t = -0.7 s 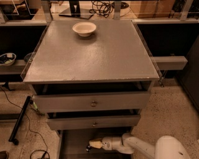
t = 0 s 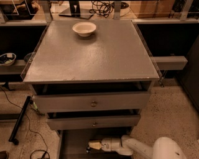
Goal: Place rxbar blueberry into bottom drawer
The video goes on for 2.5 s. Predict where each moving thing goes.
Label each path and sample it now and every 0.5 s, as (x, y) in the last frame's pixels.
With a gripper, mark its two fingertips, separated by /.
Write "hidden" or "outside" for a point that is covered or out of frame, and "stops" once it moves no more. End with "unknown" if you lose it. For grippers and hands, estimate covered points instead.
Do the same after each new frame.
robot gripper: (89, 144)/(90, 143) (87, 145)/(88, 143) (86, 146)/(87, 144) (86, 146)/(87, 144) (86, 146)/(87, 144) (85, 151)/(86, 144)

